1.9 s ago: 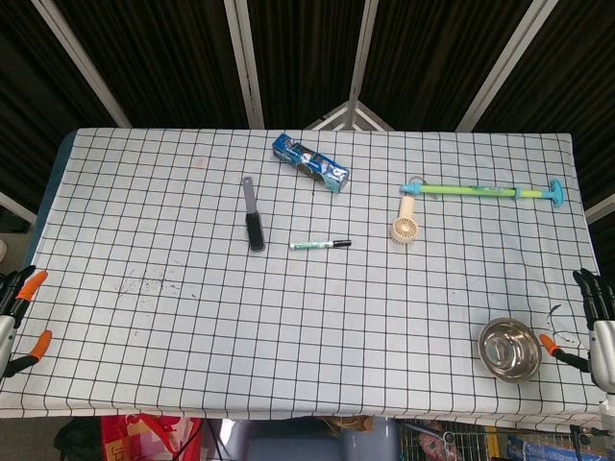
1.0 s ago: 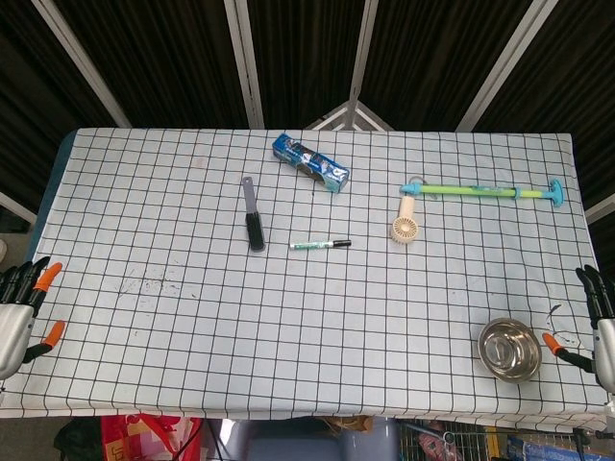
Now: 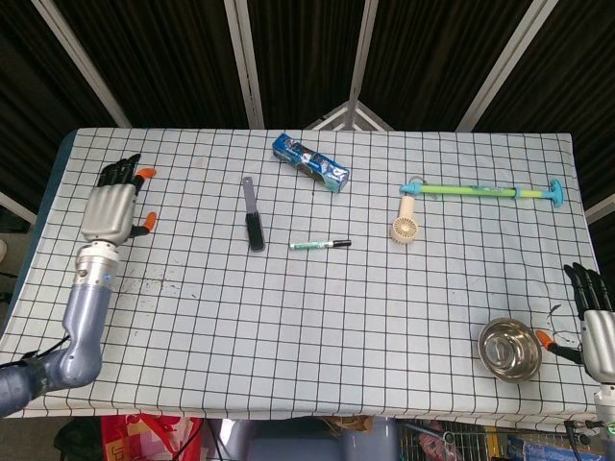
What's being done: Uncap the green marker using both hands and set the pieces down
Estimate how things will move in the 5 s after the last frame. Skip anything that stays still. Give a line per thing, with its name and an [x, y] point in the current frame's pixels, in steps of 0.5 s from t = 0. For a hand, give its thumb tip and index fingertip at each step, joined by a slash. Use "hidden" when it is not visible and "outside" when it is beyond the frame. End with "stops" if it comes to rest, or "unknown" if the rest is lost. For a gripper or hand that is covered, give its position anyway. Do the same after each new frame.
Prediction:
left robot hand: [154, 214]/[155, 173] [235, 232]/[241, 201] [281, 251]/[287, 224] [293, 251]/[297, 229] [300, 251]/[303, 232] [305, 251]/[306, 235] [306, 252]/[307, 241] [307, 252]/[307, 244] stops
right robot hand: [537, 332]/[565, 266] [532, 331]/[557, 265] [535, 334]/[560, 268] [534, 336]/[556, 271] [536, 338]/[560, 274] [536, 340]/[560, 276] [538, 342]/[562, 279] stops

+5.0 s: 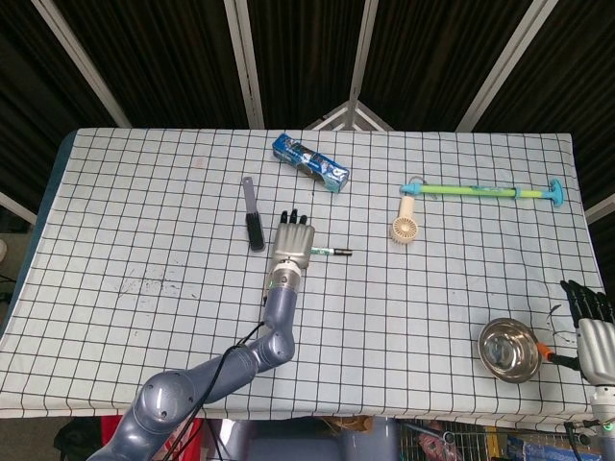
green and white marker: [317, 251] [307, 240] [275, 224] [290, 229] [302, 230] [310, 230] [316, 233] stops
black marker cap: [343, 253] [335, 242] [304, 225] [319, 232] [333, 234] [341, 233] [347, 236] stops
left robot hand: [306, 255]/[307, 247] [297, 243]/[299, 234] [260, 228]/[262, 217] [275, 232]/[277, 222] [288, 234]/[290, 224] [295, 234]/[299, 225] [302, 237]/[305, 227] stops
right robot hand: [538, 345]/[562, 282] [528, 336]/[549, 274] [517, 328]/[537, 265] [465, 303]/[475, 242] [396, 276]/[399, 221] [350, 256]/[353, 219] [355, 249]/[358, 225] [351, 249]/[356, 229] [346, 245]/[350, 231] [349, 242]/[353, 231] [354, 242]/[357, 232]

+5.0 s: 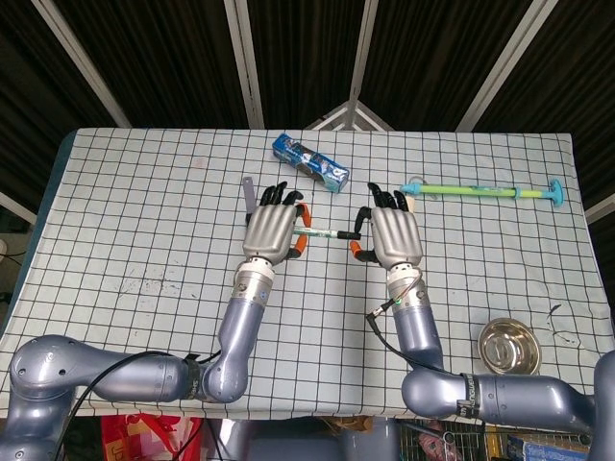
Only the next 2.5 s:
green and white marker: [318, 232] [319, 234] [310, 234] [302, 244] [303, 259] [305, 259]
black marker cap: [349, 235] [350, 239] [364, 243] [376, 256] [376, 268] [365, 281]
left robot hand: [305, 236]/[308, 227] [305, 238]/[308, 228] [296, 237]/[299, 228] [290, 246]/[293, 238] [289, 257]/[296, 236] [272, 257]/[280, 214]
right robot hand: [354, 242]/[357, 232] [352, 244]/[356, 236] [367, 249]/[372, 240] [379, 261]/[383, 253] [378, 273]/[381, 253] [386, 282]/[393, 232]

